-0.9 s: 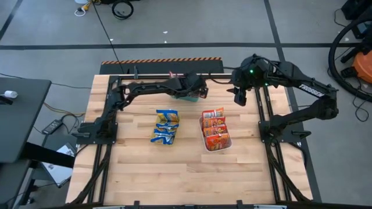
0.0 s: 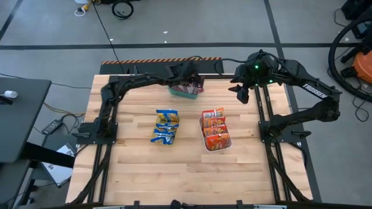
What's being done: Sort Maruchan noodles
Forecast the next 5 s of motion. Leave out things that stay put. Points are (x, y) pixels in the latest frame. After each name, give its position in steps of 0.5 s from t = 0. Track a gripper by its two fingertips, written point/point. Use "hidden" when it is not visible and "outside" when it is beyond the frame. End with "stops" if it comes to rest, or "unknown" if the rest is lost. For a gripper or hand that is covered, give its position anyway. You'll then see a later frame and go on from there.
robot's left gripper: (190, 79)/(198, 81) (187, 76)/(195, 80) (171, 100)/(175, 105) (162, 104)/(162, 105) (158, 104)/(158, 105) (146, 104)/(146, 105) (142, 115)/(142, 116) (143, 119)/(143, 121) stops
robot's right gripper: (228, 90)/(230, 83) (225, 92)/(226, 86) (233, 120)/(233, 114) (223, 101)/(223, 100) (227, 96)/(227, 94) (236, 103)/(236, 101) (246, 109)/(245, 107) (239, 111)/(239, 109) (233, 119)/(232, 117) stops

